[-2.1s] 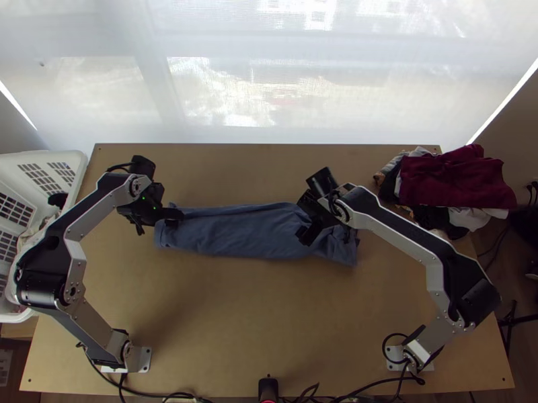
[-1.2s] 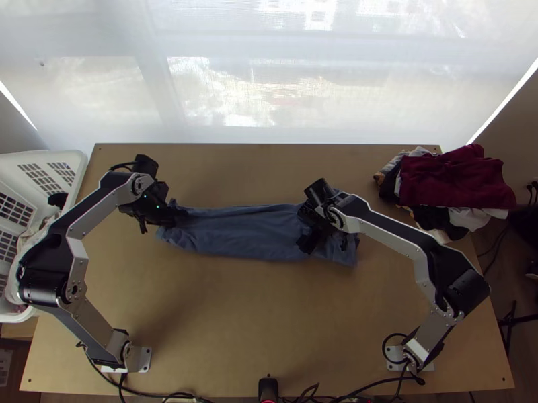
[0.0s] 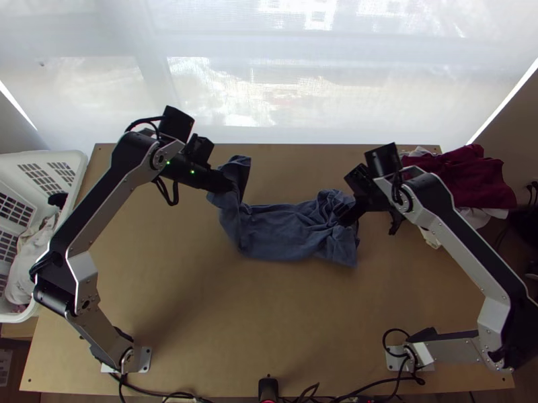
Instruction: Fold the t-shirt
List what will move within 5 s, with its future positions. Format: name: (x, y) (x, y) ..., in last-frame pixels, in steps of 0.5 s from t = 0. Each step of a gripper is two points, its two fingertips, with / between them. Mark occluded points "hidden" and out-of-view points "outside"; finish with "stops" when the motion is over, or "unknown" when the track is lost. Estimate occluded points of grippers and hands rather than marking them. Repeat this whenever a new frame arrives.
blue t-shirt: (285, 222) (298, 222) (306, 224) (313, 227) stops
robot's left gripper: (231, 190)/(232, 190) (274, 190)/(275, 190) (315, 193)/(316, 193) (330, 208)/(333, 209) (294, 200)/(315, 208) (256, 227)/(275, 235) (255, 236)/(274, 245) (252, 228)/(272, 237) (253, 204)/(274, 213) (247, 198)/(268, 210) (247, 186)/(268, 200)
robot's right gripper: (334, 210)/(359, 189) (365, 212)/(394, 193) (379, 214)/(411, 197) (383, 216)/(415, 199) (375, 224)/(405, 206) (328, 218)/(352, 198) (320, 245)/(340, 226) (331, 257)/(353, 238) (320, 238)/(342, 218) (316, 247)/(336, 227) (316, 248)/(336, 225)

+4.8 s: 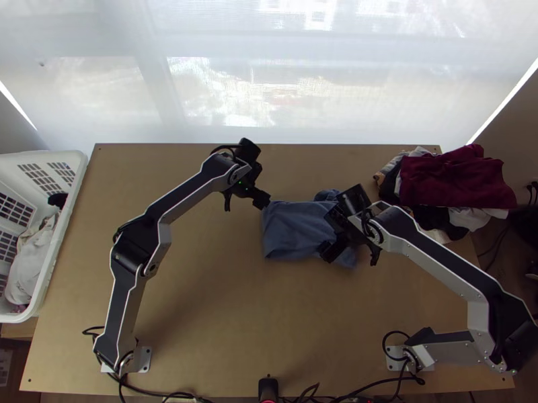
blue t-shirt: (314, 228) (314, 228) (314, 228) (316, 226) (317, 225) (323, 218) (361, 184) (415, 166) (470, 154) (469, 163) (460, 173)
robot's left gripper: (242, 190)/(263, 204) (254, 192)/(275, 208) (259, 206)/(279, 222) (259, 209)/(279, 225) (258, 210)/(277, 227) (246, 202)/(267, 218) (215, 197)/(239, 211) (191, 207)/(216, 219) (181, 214)/(207, 226) (165, 221)/(192, 231) (161, 221)/(188, 230)
robot's right gripper: (318, 250)/(338, 229) (309, 252)/(324, 224) (299, 266)/(308, 236) (299, 260)/(306, 231) (300, 240)/(307, 219) (312, 211)/(314, 208) (355, 162)/(359, 160) (460, 117)/(466, 116) (519, 117)/(525, 116) (467, 145)/(472, 144) (441, 172)/(445, 171)

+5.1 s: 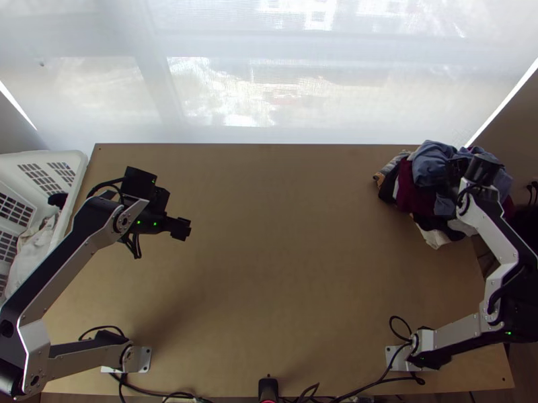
robot's left gripper: (161, 221)/(188, 230) (162, 223)/(190, 231) (163, 224)/(190, 233) (160, 229)/(187, 238) (155, 234)/(182, 242) (148, 228)/(176, 236) (122, 215)/(154, 222) (104, 244)/(139, 253) (110, 255)/(144, 261) (115, 259)/(147, 263) (116, 259)/(148, 263)
robot's right gripper: (442, 172)/(446, 172) (434, 181)/(465, 177) (449, 147)/(488, 144) (437, 145)/(471, 144) (420, 178)/(449, 178) (437, 151)/(472, 152) (423, 136)/(463, 135) (396, 207)/(436, 202) (387, 243)/(423, 238) (402, 245)/(433, 251) (410, 245)/(440, 255)

